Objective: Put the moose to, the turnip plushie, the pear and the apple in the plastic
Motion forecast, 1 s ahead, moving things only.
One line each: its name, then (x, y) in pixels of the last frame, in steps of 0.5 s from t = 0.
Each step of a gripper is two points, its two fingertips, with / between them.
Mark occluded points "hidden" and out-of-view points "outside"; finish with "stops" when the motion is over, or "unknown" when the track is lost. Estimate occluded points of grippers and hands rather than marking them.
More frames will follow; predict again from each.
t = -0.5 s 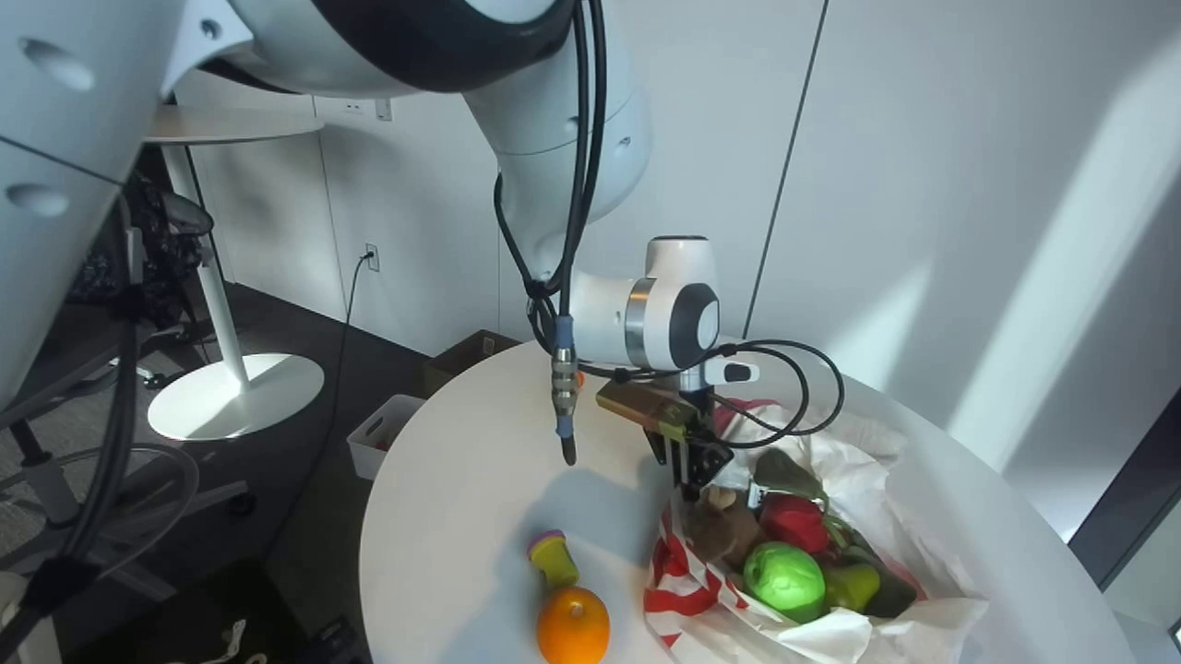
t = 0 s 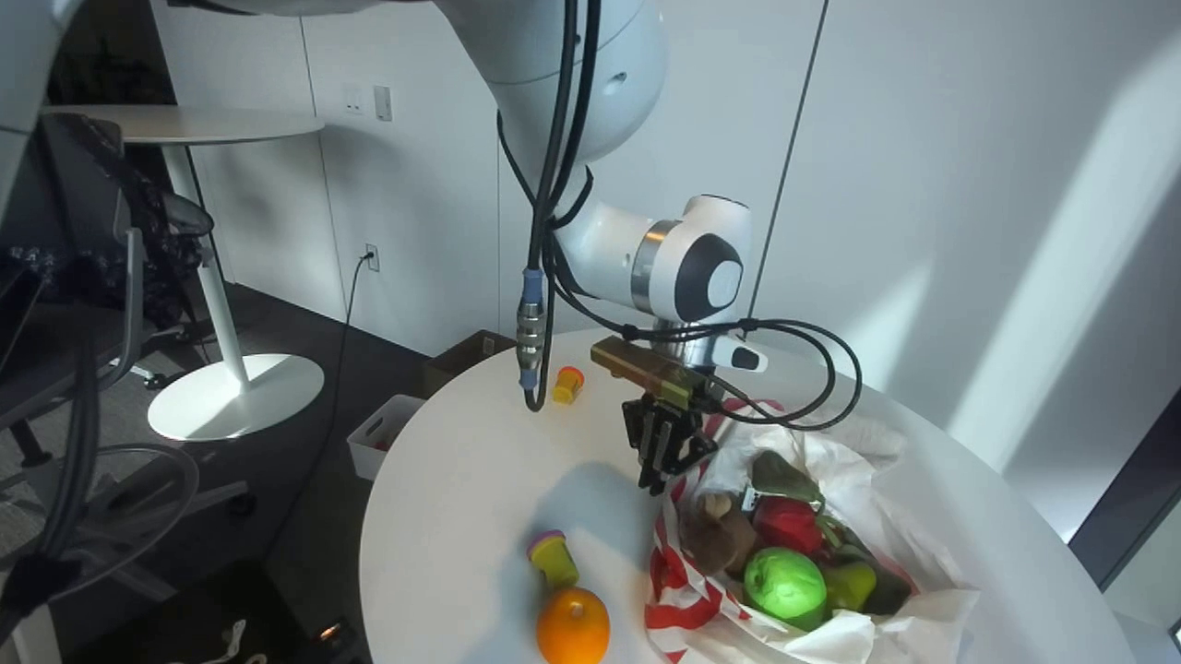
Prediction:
gripper: (656, 494)/(646, 487) (651, 493)/(631, 476) (688, 479)/(645, 439)

